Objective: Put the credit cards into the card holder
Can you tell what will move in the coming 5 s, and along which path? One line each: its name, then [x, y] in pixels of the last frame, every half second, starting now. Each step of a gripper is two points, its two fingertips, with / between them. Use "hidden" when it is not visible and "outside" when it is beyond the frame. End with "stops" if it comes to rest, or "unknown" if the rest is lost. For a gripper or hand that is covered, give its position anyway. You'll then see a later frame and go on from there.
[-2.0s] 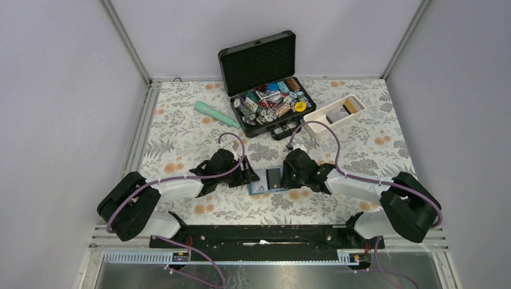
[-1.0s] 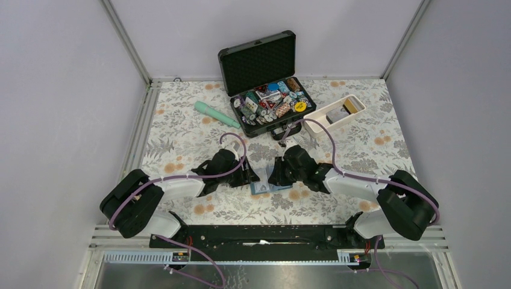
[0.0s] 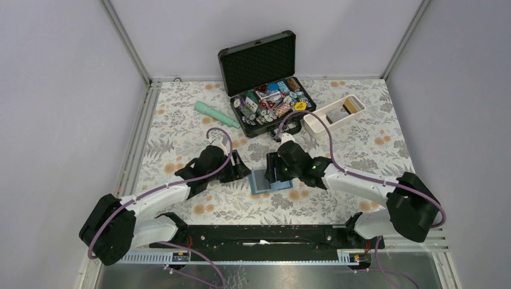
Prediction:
robot's left gripper: [238, 174]/[250, 171] [202, 142]/[221, 135] [167, 135]/[190, 126] [162, 136]/[184, 126] [164, 136]/[186, 127] stops
robot's right gripper: [266, 176]/[278, 173] [304, 141]/[322, 140] [330, 113]/[350, 115] [341, 112]/[358, 113] [346, 105]/[361, 104] [350, 108]/[366, 107] [348, 106]/[366, 104] [350, 106]/[364, 104] [351, 110]/[364, 109] stops

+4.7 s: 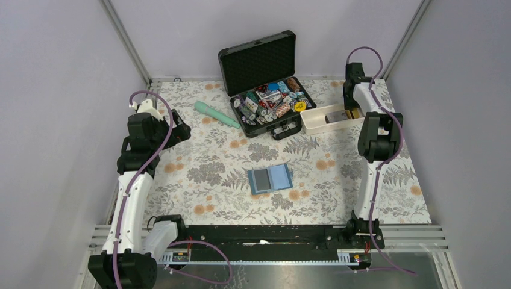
gold credit card with black stripe: [351, 112] [351, 112] [351, 112] [351, 112] [351, 112] [351, 112] [351, 112] [351, 112] [351, 111] [350, 110] [340, 108]
robot's left gripper: [167, 136]/[189, 128] [167, 136]/[189, 127] [167, 137]/[189, 128] [168, 137]/[190, 128] [168, 137]/[190, 128] [168, 137]/[190, 128] [168, 137]/[190, 129] [168, 137]/[190, 129] [169, 137]/[191, 129] [169, 137]/[191, 129] [187, 143]/[206, 137]
robot's right gripper: [353, 109]/[362, 108] [352, 111]/[359, 110] [349, 112]/[361, 111] [350, 107]/[368, 104] [349, 114]/[366, 110] [353, 113]/[365, 110] [354, 111]/[364, 109] [355, 110]/[361, 109] [355, 109]/[358, 109] [352, 102]/[352, 102] [342, 102]/[342, 102]

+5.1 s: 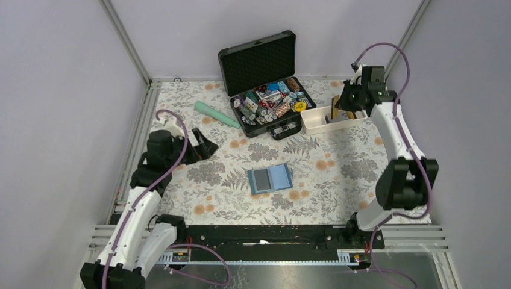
gold credit card with black stripe: [336, 107] [287, 138] [268, 146] [272, 161] [275, 172] [277, 176] [276, 173] [275, 175] stops
robot's left gripper: [198, 150]/[217, 145] [243, 158]/[252, 158] [254, 160]/[260, 162] [245, 171]/[256, 168] [243, 185]/[256, 179] [244, 186]/[256, 180] [244, 186]/[255, 181] [245, 186]/[256, 181] stops
robot's right gripper: [335, 106]/[335, 106] [280, 148]/[280, 148] [270, 144]/[270, 144] [275, 166]/[275, 166] [276, 174]/[276, 174] stops

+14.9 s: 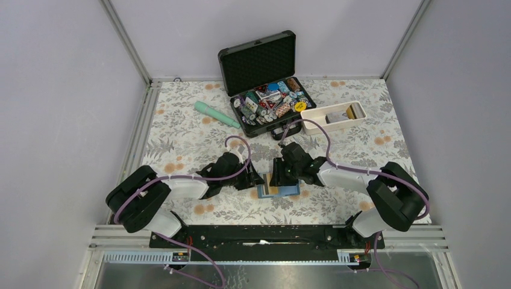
robot's left gripper: [257, 184]/[264, 182] [256, 187]/[264, 184] [257, 187]/[265, 185] [257, 188]/[265, 186] [238, 175]/[256, 170] [196, 138]/[216, 132] [183, 140]/[205, 136] stops
robot's right gripper: [270, 184]/[277, 184] [272, 189]/[278, 188] [272, 191]/[276, 191] [271, 191]/[276, 191] [277, 171]/[290, 169] [306, 136]/[324, 135] [329, 114]/[347, 112] [346, 109]/[363, 107] [351, 112]/[368, 109] stops

